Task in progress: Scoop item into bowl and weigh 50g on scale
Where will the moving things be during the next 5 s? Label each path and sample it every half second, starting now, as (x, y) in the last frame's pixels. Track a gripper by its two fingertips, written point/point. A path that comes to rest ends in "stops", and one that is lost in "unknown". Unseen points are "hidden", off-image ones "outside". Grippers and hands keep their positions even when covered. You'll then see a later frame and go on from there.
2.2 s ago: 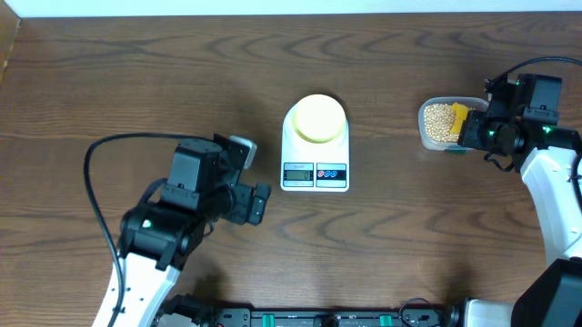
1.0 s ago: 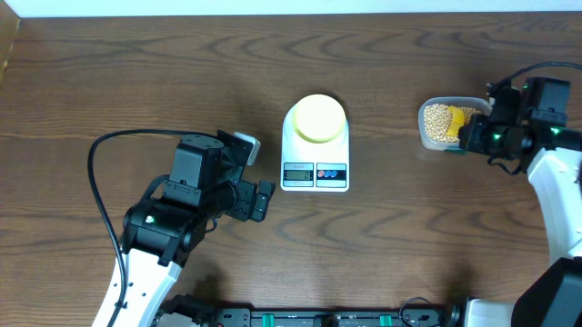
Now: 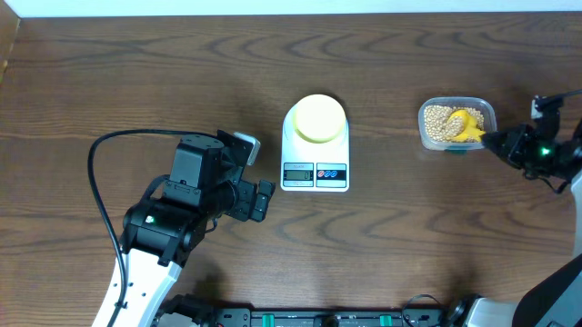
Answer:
yellow scoop: (466, 127) (457, 120) (429, 113) (396, 106) (353, 105) (338, 104) (332, 104) (327, 93) (334, 100) (385, 107) (436, 114)
robot's right gripper: (487, 138)/(487, 138) (504, 134)/(504, 134) (490, 125)/(490, 125) (425, 116)/(425, 116) (377, 114)/(377, 114) (356, 114)/(356, 114) (347, 117)/(347, 117) (342, 108)/(342, 108) (341, 119)/(341, 119) (451, 120)/(451, 120) (474, 132)/(474, 132)

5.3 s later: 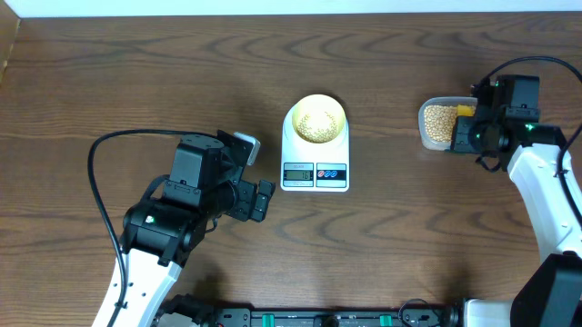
yellow scoop: (467, 118) (457, 123) (455, 124) (459, 124) (476, 124) (477, 123) (441, 110) (375, 88) (334, 92) (338, 98) (325, 104)
robot's right gripper: (462, 133)/(462, 133) (468, 134)/(468, 134) (467, 138)/(467, 138) (477, 139)/(477, 139) (506, 146)/(506, 146) (506, 149)/(506, 149) (462, 140)/(462, 140) (400, 103)/(400, 103) (359, 106)/(359, 106) (363, 113)/(363, 113) (347, 117)/(347, 117)

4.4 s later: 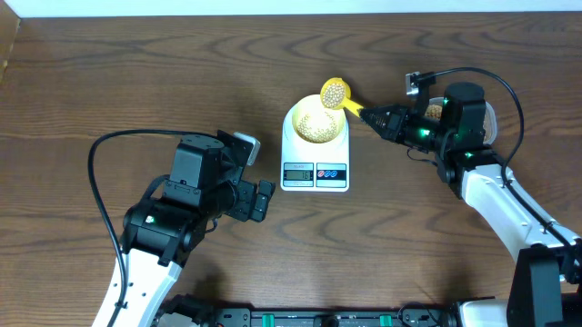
yellow scoop: (342, 97) (325, 102) (326, 112) (328, 103) (325, 96) (350, 99) (450, 92) (477, 115) (460, 123) (449, 123) (457, 127)
robot's right gripper: (363, 113)/(363, 113) (347, 118)/(347, 118) (346, 127)/(346, 127) (344, 121)/(344, 121) (340, 115)/(340, 115) (347, 114)/(347, 114) (468, 115)/(468, 115) (479, 132)/(479, 132) (456, 138)/(456, 138) (450, 137)/(450, 137) (463, 140)/(463, 140)

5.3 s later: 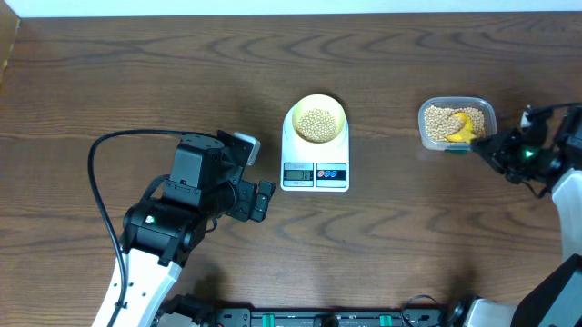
yellow scoop: (461, 129) (481, 118) (457, 109) (397, 110) (337, 110) (333, 107) (328, 98) (326, 97) (327, 102) (324, 105) (333, 94)
robot's right gripper: (475, 143)/(475, 143) (500, 137)/(500, 137) (479, 130)/(479, 130) (415, 119)/(415, 119) (360, 124)/(360, 124) (349, 125)/(349, 125) (345, 117)/(345, 117) (343, 117)/(343, 117) (344, 123)/(344, 123) (341, 125)/(341, 125) (349, 115)/(349, 115)

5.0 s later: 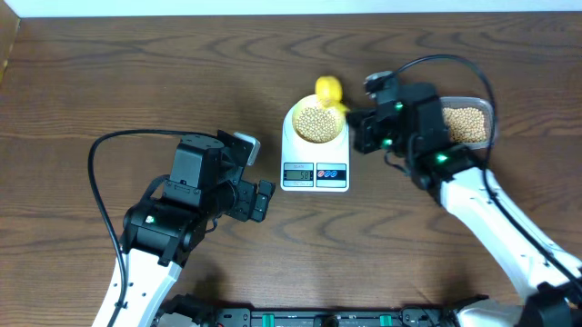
yellow scoop: (333, 94) (394, 87) (448, 99) (480, 113) (482, 77) (413, 39) (375, 53) (349, 80) (323, 106) (321, 112) (318, 118)
robot's right gripper: (349, 115)/(349, 115) (413, 111)/(413, 111) (478, 120)/(478, 120) (490, 133)/(490, 133) (486, 114)/(486, 114) (433, 50)/(433, 50) (359, 90)/(359, 90) (343, 113)/(343, 113) (342, 123)/(342, 123) (345, 128)/(345, 128) (337, 137)/(337, 137)

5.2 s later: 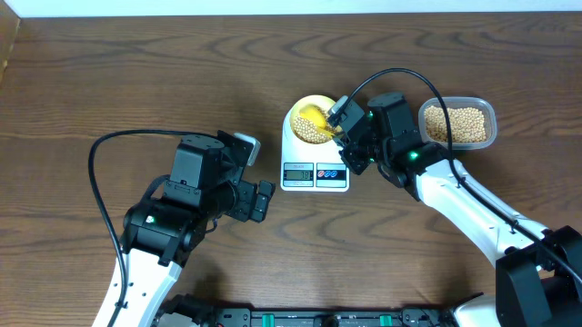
yellow scoop: (317, 121) (322, 114) (327, 107) (332, 101) (379, 97) (425, 93) hidden hidden hidden (385, 58) (326, 78)
robot's right gripper: (336, 138)/(336, 138) (339, 137)/(339, 137) (352, 128)/(352, 128) (360, 117)/(360, 117) (386, 109)/(386, 109) (442, 105)/(442, 105) (484, 129)/(484, 129) (477, 139)/(477, 139) (467, 113)/(467, 113) (386, 79)/(386, 79) (339, 115)/(339, 115)

